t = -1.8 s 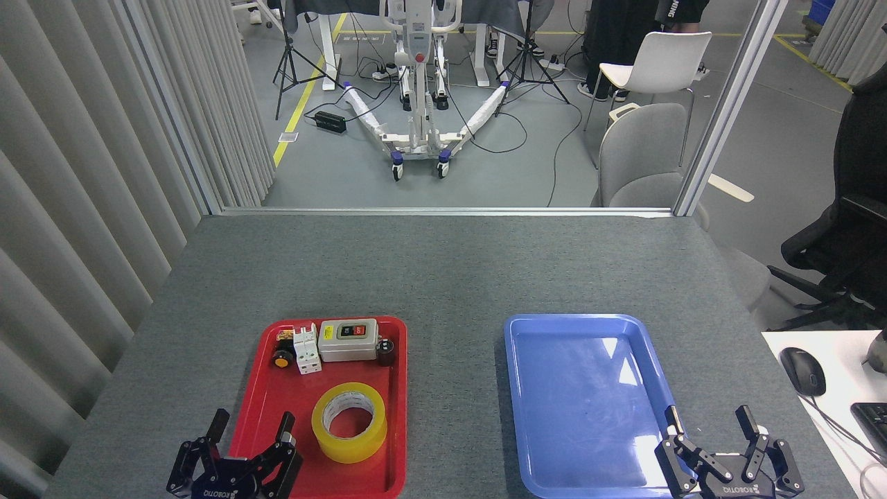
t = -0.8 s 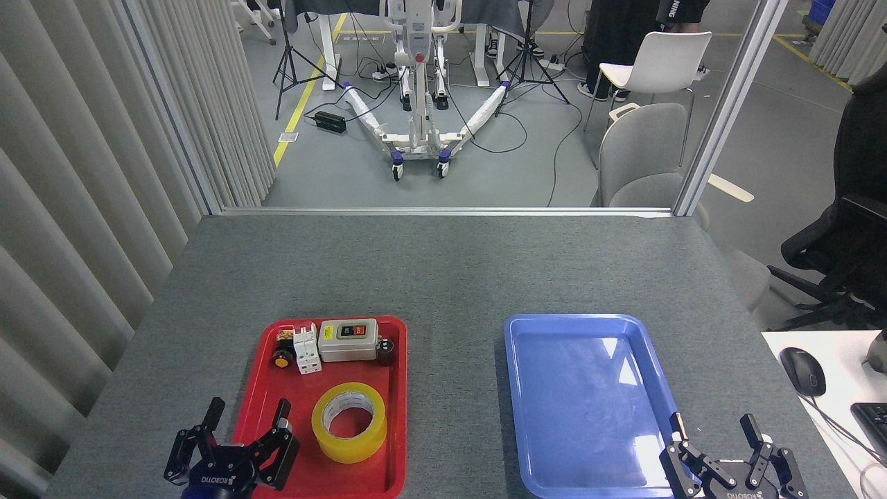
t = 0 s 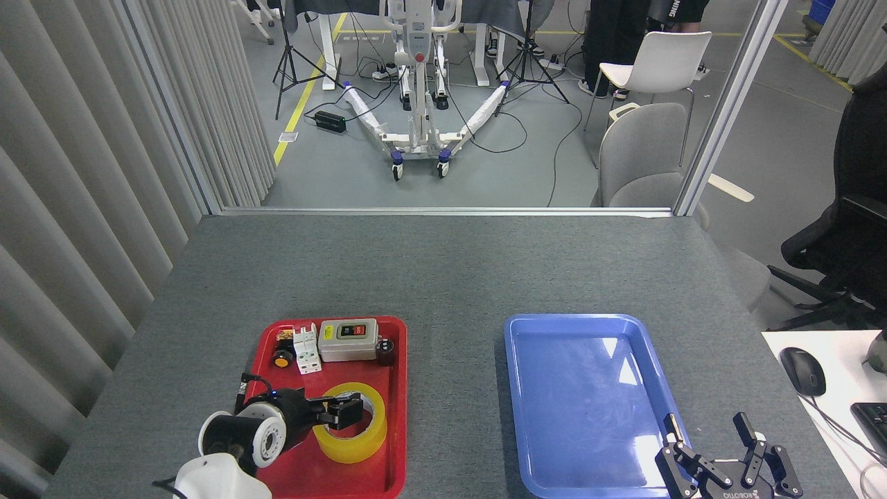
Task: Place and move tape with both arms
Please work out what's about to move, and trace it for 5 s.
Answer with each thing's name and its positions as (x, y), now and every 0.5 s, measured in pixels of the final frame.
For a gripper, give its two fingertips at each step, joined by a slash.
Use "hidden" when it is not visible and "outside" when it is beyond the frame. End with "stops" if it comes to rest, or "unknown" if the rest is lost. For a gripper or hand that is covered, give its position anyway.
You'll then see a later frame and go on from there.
yellow tape roll: (349, 421) (349, 421) (344, 419) (342, 406) (355, 389) (439, 448) (490, 479) (490, 477) (479, 473) (471, 472) (464, 470)
robot's left gripper: (302, 392)/(353, 396) (308, 403)/(359, 406) (309, 411)/(338, 413) (313, 417)/(313, 417) (351, 387)/(351, 387) (442, 461)/(442, 461) outside (496, 493)/(496, 493) (486, 487)/(486, 487) (477, 484)/(477, 484) (469, 482)/(469, 482)
robot's right gripper: (740, 415)/(672, 416) (737, 423)/(671, 423) (738, 422)/(671, 423) (746, 422)/(678, 422) (775, 430)/(704, 424) (769, 395)/(699, 397) (663, 370)/(619, 411) (601, 440)/(583, 489) (550, 455)/(529, 493) (495, 416)/(475, 455) (503, 430)/(484, 473)

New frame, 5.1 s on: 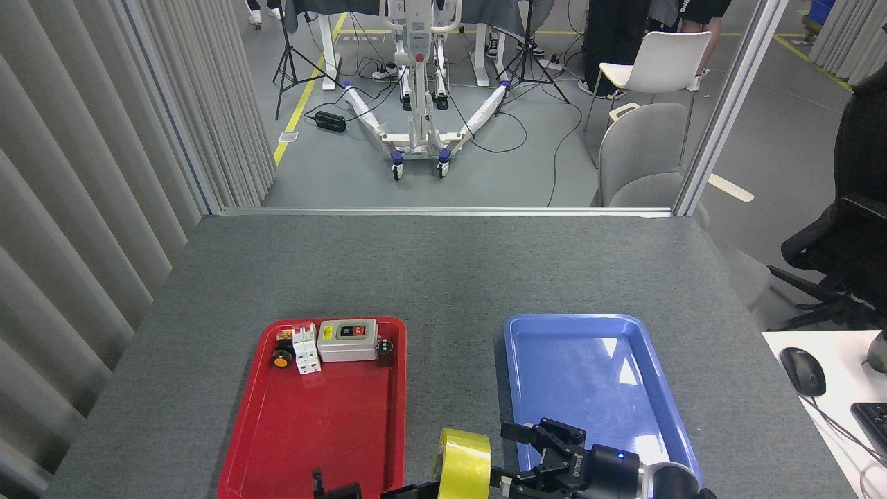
yellow tape roll: (463, 470) (456, 469) (453, 470) (450, 468) (446, 466) (449, 471) (507, 442) (574, 395) (606, 390) (607, 387) (591, 382)
robot's left gripper: (468, 481)/(468, 481) (463, 479)/(463, 479) (458, 482)/(458, 482) (436, 480)/(445, 483) (429, 476)/(438, 482) (375, 431)/(388, 428) (263, 369)/(321, 362) (291, 371)/(349, 365) (254, 380)/(320, 386) (256, 395)/(322, 406) (261, 399)/(325, 410)
robot's right gripper: (502, 431)/(483, 473) (460, 435)/(446, 462) (452, 444)/(445, 458) (453, 444)/(446, 458) (450, 445)/(444, 458) (452, 453)/(446, 464) (514, 416)/(511, 420) (608, 362)/(603, 363) (651, 389)/(645, 388) (633, 396)/(625, 394) (627, 388)/(605, 384)

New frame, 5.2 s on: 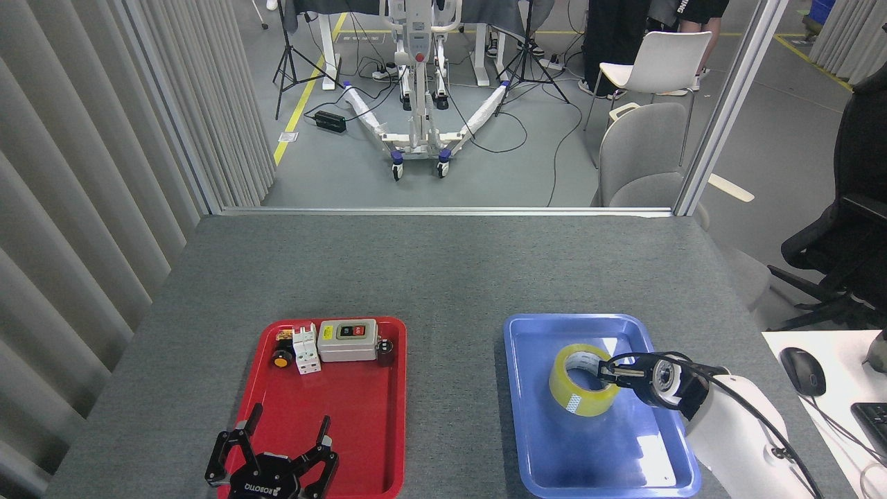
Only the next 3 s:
robot's left gripper: (260, 401)/(324, 413) (256, 403)/(320, 413) (246, 407)/(309, 413) (246, 408)/(309, 413) (245, 404)/(309, 409) (241, 406)/(305, 410) (236, 406)/(299, 409)
robot's right gripper: (632, 382)/(599, 376) (655, 359)/(605, 349) (703, 348)/(645, 352) (725, 384)/(657, 387) (706, 403)/(638, 403) (702, 425)/(635, 425) (703, 423)/(636, 424)

